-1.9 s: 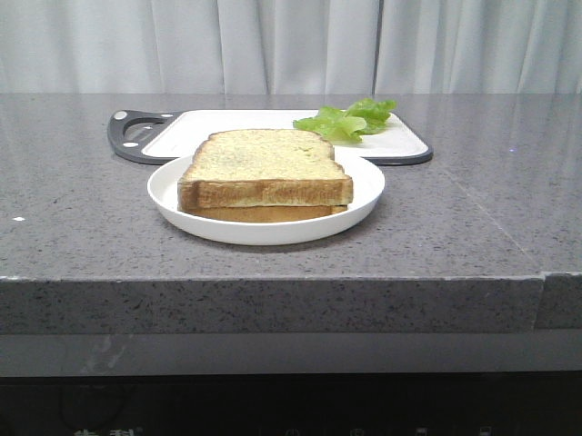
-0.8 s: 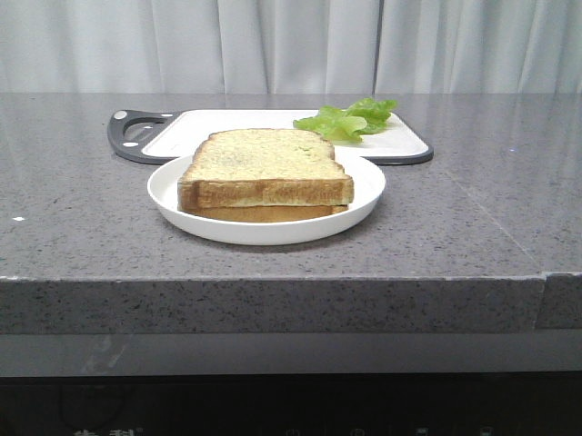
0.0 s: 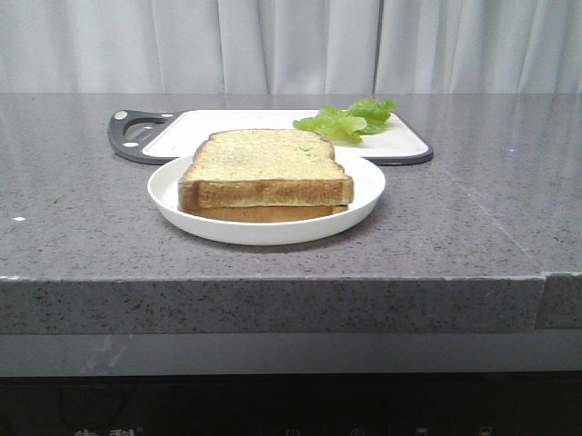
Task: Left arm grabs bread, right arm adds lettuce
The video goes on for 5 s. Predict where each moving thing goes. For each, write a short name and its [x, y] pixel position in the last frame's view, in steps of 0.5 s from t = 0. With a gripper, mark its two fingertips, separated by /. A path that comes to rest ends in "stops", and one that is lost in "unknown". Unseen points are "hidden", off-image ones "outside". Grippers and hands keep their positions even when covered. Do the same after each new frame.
bread slice: [266, 167] [266, 167] [266, 167] [266, 167] [266, 167] [266, 167] [267, 167] [267, 167] [266, 167] [241, 124] [165, 49]
robot's left gripper: outside outside outside outside [133, 119]/[193, 102] [197, 161]/[254, 144] [213, 168]/[244, 159] [218, 173]/[241, 167] [219, 170]/[231, 167] [212, 127]/[216, 126] outside

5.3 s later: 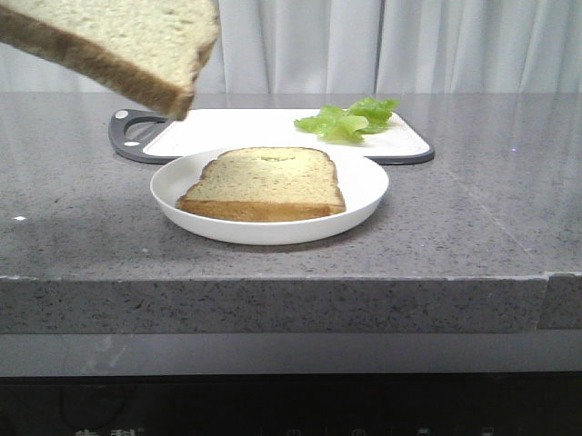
bread slice: [105, 38] [93, 43] [94, 35] [93, 36] [94, 38] [94, 38] [94, 38] [94, 39] [93, 40] [121, 26] [223, 68]
green lettuce leaf: [346, 121] [346, 121] [346, 121] [338, 114] [325, 96] [316, 57] [273, 50] [251, 96] [263, 146] [265, 165] [265, 165]
robot's left gripper: outside outside outside outside outside outside outside outside outside outside [186, 14]/[188, 10]
robot's right gripper: outside [442, 35]/[480, 58] [387, 80]/[416, 99] [350, 109]/[365, 119] [357, 73]/[361, 76] [379, 3]/[383, 7] [303, 36]/[305, 42] [282, 101]/[285, 105] [302, 137]/[327, 151] outside outside

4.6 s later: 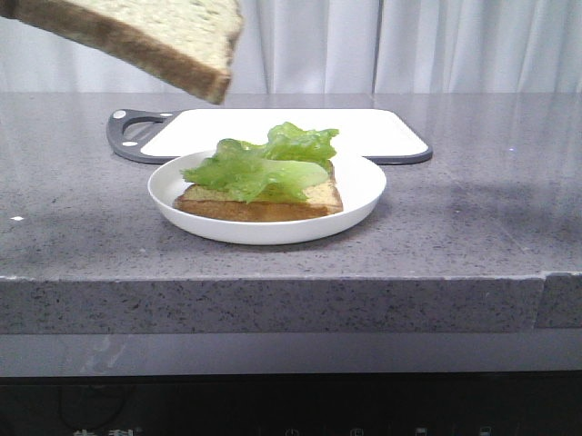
bread slice: [130, 22] [246, 79] [247, 110] [248, 140] [248, 146] stops
robot's left gripper: outside [196, 47]/[197, 44] [206, 111]/[208, 107] [173, 123]/[201, 84] outside outside stops
robot's right gripper: outside outside outside outside/[557, 9] outside outside stops

